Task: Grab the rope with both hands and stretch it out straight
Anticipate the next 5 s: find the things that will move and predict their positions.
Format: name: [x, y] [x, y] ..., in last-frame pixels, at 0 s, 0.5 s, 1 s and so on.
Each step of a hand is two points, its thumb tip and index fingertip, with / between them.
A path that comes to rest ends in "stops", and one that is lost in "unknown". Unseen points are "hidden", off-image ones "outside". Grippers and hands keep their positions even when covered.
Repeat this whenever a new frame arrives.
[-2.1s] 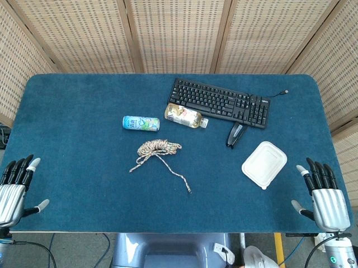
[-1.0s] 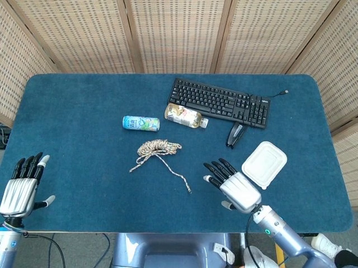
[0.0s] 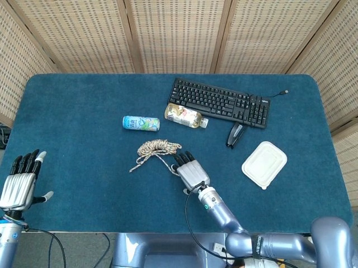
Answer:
left robot hand: [53, 193]/[45, 152] [54, 192]/[47, 152] [54, 192]/[48, 152] [54, 193]/[48, 152] [54, 193]/[48, 153] [55, 193]/[49, 153] [55, 193]/[49, 153] [57, 191]/[52, 151] [77, 182]/[76, 151] [102, 176]/[103, 154] [125, 174]/[125, 157]
right robot hand: [185, 190]/[172, 167] [184, 185]/[175, 162] [183, 183]/[175, 164] [183, 179]/[178, 164] [183, 175]/[179, 164] [184, 173]/[180, 166] [184, 173]/[181, 167] [184, 171]/[181, 166] [184, 169]/[182, 165] stops

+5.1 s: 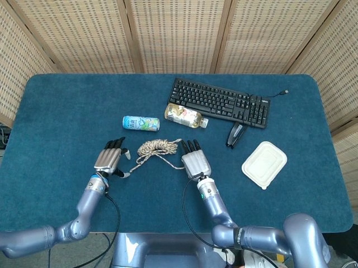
left robot hand: [129, 174]/[129, 158] [134, 172]/[133, 160] [135, 170]/[134, 160] [134, 166]/[134, 161] [134, 164]/[134, 161] [134, 162]/[134, 159] [127, 156]/[128, 154] [111, 148]/[112, 145] [88, 142]/[89, 140] [76, 142]/[77, 139] [79, 149]/[74, 127]
right robot hand: [186, 167]/[184, 164] [187, 167]/[185, 164] [187, 167]/[185, 164] [188, 167]/[185, 163] [189, 167]/[186, 163] [188, 167]/[186, 164] [190, 165]/[188, 162] [198, 159]/[196, 156] [217, 154]/[215, 150] [229, 153]/[227, 149] [232, 158]/[226, 138]

